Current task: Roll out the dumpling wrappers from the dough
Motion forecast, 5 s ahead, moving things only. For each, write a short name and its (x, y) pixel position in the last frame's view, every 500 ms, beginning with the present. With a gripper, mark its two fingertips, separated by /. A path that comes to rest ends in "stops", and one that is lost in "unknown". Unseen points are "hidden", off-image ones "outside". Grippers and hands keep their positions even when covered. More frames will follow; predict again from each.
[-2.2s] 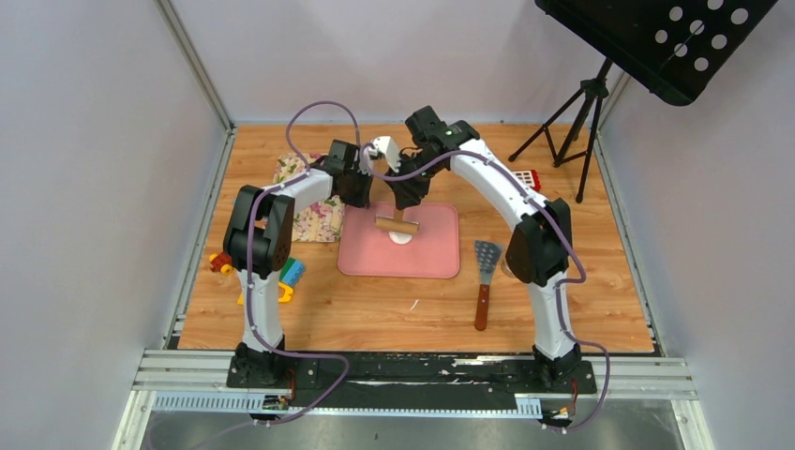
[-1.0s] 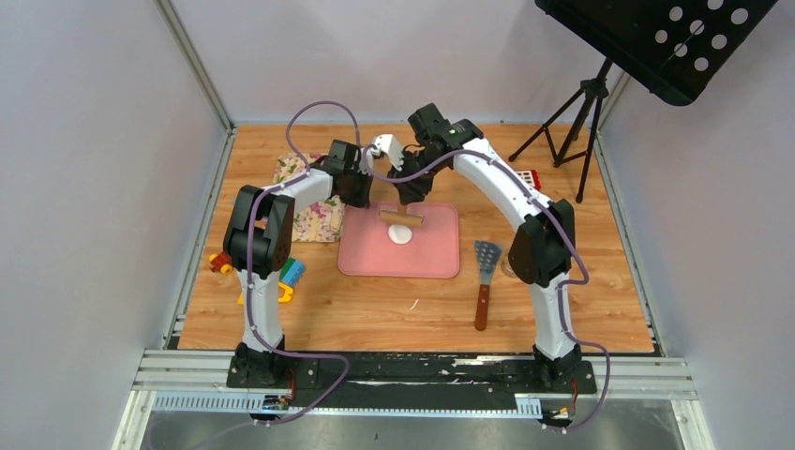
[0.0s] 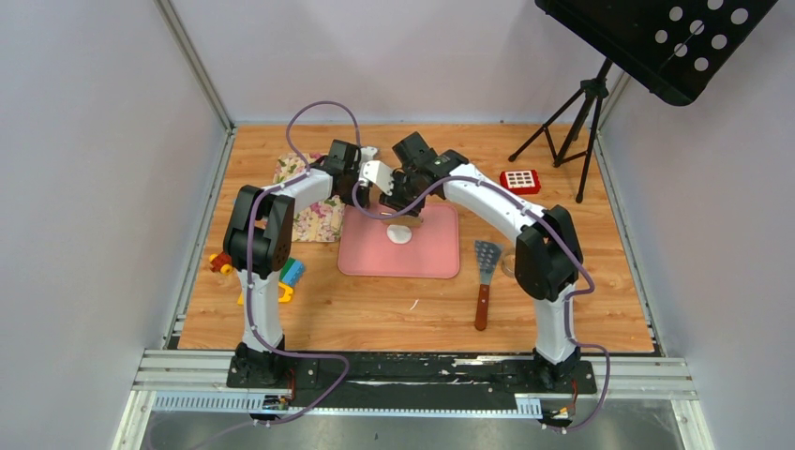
wooden dough roller: (404, 215) (407, 216) (403, 220) (401, 223) (401, 226) (400, 230) (400, 233) (403, 244) (407, 256) (398, 224) (397, 222)
robot's right gripper: (402, 212)/(404, 203) (405, 209)/(407, 200) (403, 220)/(405, 211) (404, 224)/(405, 215) (406, 229)/(406, 220) (405, 232)/(405, 223) (406, 236)/(405, 226) (407, 245)/(406, 235) (412, 250)/(411, 240) (400, 221)/(402, 211) (397, 221)/(398, 212)

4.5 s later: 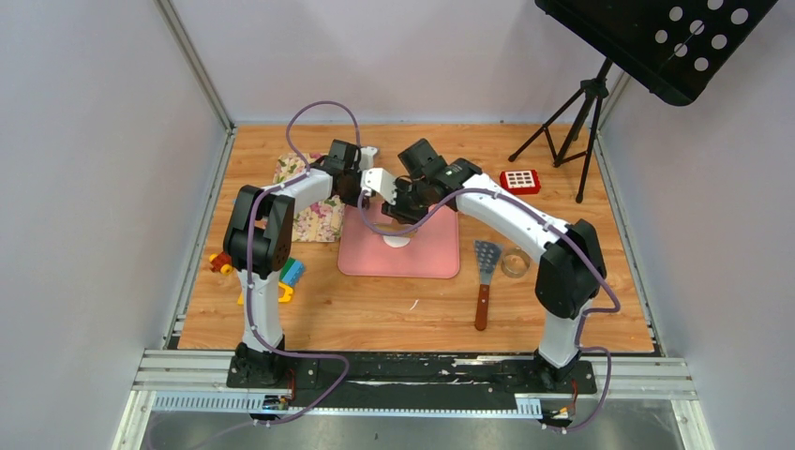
wooden dough roller: (397, 224) (397, 222) (397, 224) (398, 232) (400, 238) (401, 242) (402, 244) (402, 245) (403, 247) (406, 251) (411, 258)
robot's right gripper: (400, 222)/(401, 212) (397, 222)/(398, 212) (400, 233)/(399, 223) (403, 238)/(401, 228) (407, 243)/(405, 233) (408, 246)/(405, 236) (409, 249)/(407, 239) (410, 250)/(408, 240) (412, 252)/(409, 242) (415, 260)/(412, 250) (424, 263)/(421, 253)

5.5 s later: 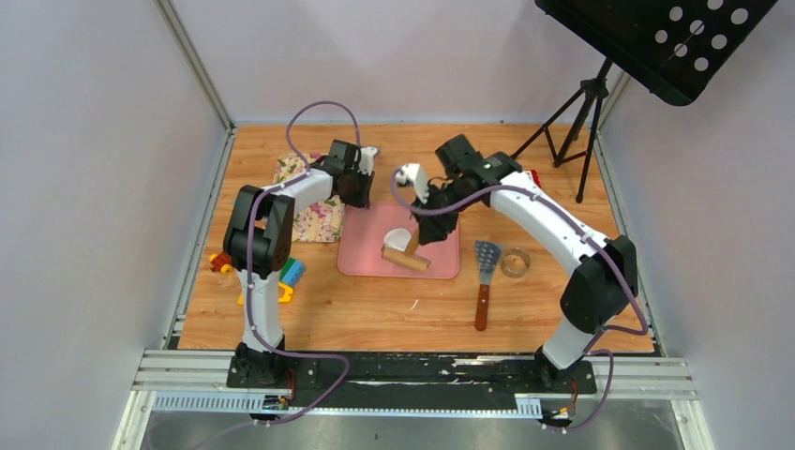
wooden dough roller: (409, 252) (400, 228) (404, 227) (401, 229) (387, 238) (386, 246) (400, 226) (398, 229) (405, 227) (407, 225) (401, 228)
robot's right gripper: (421, 242)/(423, 234) (412, 214)/(418, 214) (419, 213)/(426, 215) (414, 217)/(421, 217) (398, 227)/(405, 227) (401, 237)/(406, 236) (415, 212)/(420, 210) (412, 222)/(418, 221) (422, 217)/(429, 216) (421, 217)/(428, 215) (413, 220)/(419, 217)

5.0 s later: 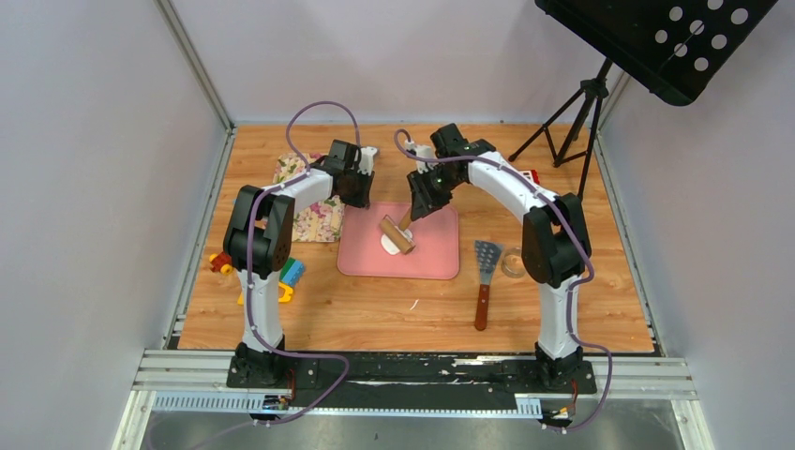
wooden dough roller: (401, 227) (398, 229) (393, 230) (396, 230) (405, 230) (411, 225) (418, 219) (419, 214) (409, 210) stops
robot's left gripper: (368, 206)/(368, 206) (368, 206)/(368, 206) (368, 205)/(368, 205) (367, 205)/(367, 205) (367, 205)/(367, 205) (367, 205)/(367, 205) (367, 205)/(368, 205) (368, 186)/(380, 191) (393, 179)/(401, 191) (400, 194)/(401, 206) (401, 207)/(399, 216)
robot's right gripper: (413, 220)/(419, 217) (408, 222)/(415, 219) (404, 223)/(410, 220) (415, 221)/(421, 220) (437, 229)/(444, 227) (440, 226)/(449, 223) (435, 216)/(441, 213) (427, 213)/(432, 208) (422, 212)/(425, 207) stops

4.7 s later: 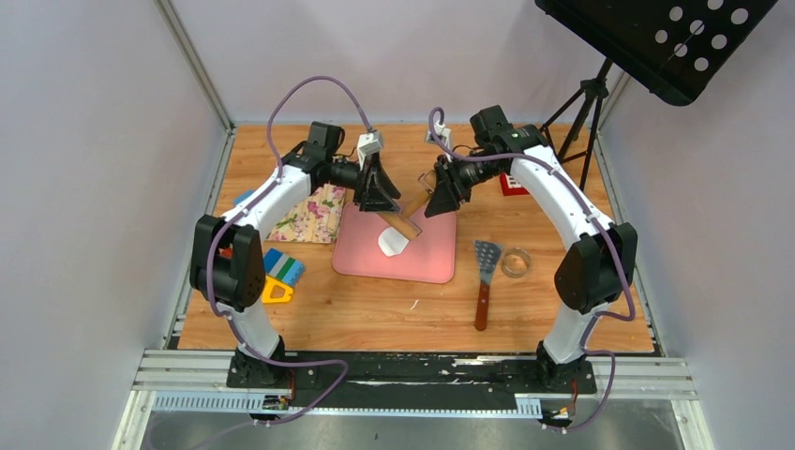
wooden dough roller: (407, 213) (410, 213) (406, 216) (402, 221) (399, 227) (399, 231) (401, 225) (397, 220) (399, 224) (402, 228) (401, 235)
robot's left gripper: (400, 197)/(400, 210) (399, 218)/(399, 218) (397, 222)/(397, 222) (395, 228)/(395, 228) (392, 231)/(392, 231) (385, 203)/(379, 221) (335, 176)/(358, 190) (329, 192)/(352, 205) (330, 202)/(350, 212) (332, 208)/(347, 215) (343, 204)/(343, 204)
robot's right gripper: (426, 214)/(428, 209) (425, 210)/(426, 206) (418, 206)/(420, 201) (408, 209)/(410, 202) (408, 216)/(409, 209) (408, 223)/(410, 215) (400, 221)/(404, 212) (397, 220)/(401, 212) (393, 233)/(395, 223) (403, 227)/(405, 218) (403, 232)/(404, 223)

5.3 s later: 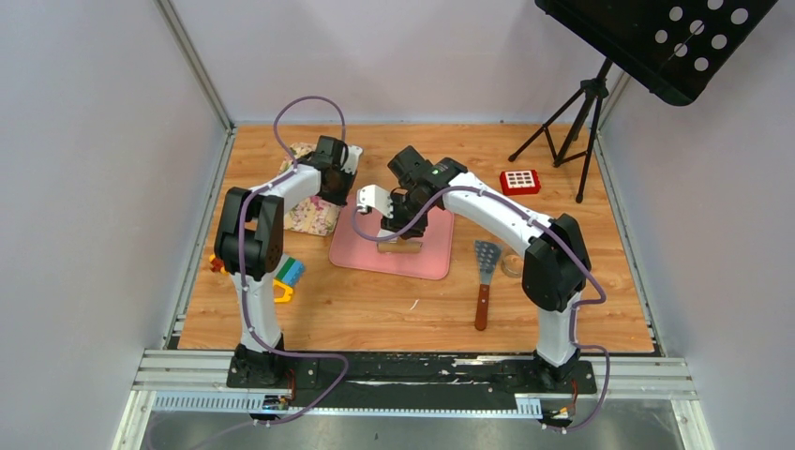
wooden dough roller: (400, 240) (396, 231) (391, 223) (380, 219) (380, 225) (383, 235) (385, 244) (389, 253) (393, 250) (382, 236) (377, 227)
robot's right gripper: (404, 239)/(404, 229) (405, 247)/(404, 238) (397, 222)/(397, 212) (381, 222)/(381, 213) (385, 233)/(385, 224) (387, 241)/(386, 231) (391, 253)/(389, 243) (391, 258)/(389, 248) (402, 254)/(401, 244) (390, 242)/(389, 232) (386, 230)/(386, 220)

